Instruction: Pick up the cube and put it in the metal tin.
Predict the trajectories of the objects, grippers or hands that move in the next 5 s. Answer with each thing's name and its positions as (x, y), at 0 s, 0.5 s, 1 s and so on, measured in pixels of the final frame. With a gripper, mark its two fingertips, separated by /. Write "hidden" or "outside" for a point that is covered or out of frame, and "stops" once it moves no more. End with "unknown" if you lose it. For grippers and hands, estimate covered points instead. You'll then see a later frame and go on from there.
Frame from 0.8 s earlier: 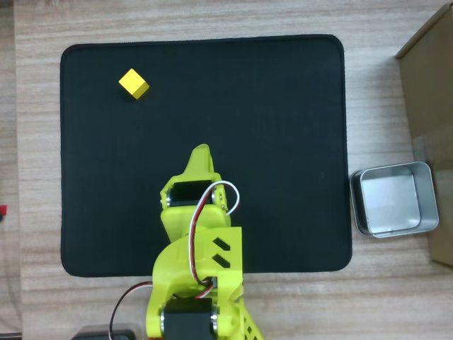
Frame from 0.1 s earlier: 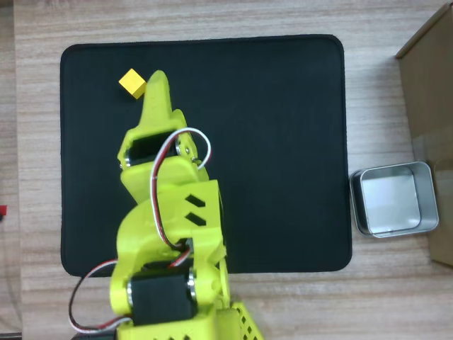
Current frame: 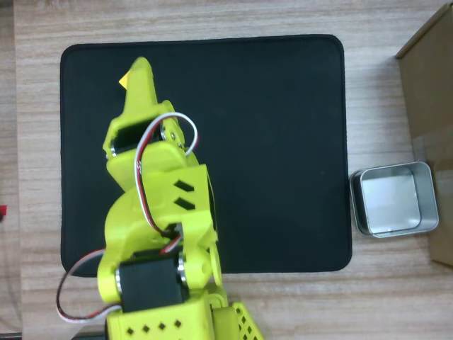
yellow cube: (134, 84) hidden hidden hidden hidden hidden hidden (313, 171) hidden hidden hidden
gripper: (165, 96)/(150, 67) (129, 59)/(94, 21) (146, 80)/(112, 44) (147, 90)/(115, 60) (151, 102)/(134, 87) (155, 94)/(147, 86) (184, 70)/(175, 59) (303, 134)/(299, 122) (404, 210)/(406, 198) (425, 202)/(432, 182) (396, 155)/(407, 122)

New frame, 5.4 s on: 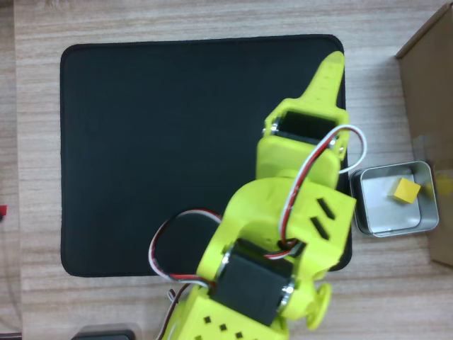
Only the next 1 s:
gripper: (333, 94)/(340, 61) (250, 88)/(248, 70) (213, 124)/(213, 124)

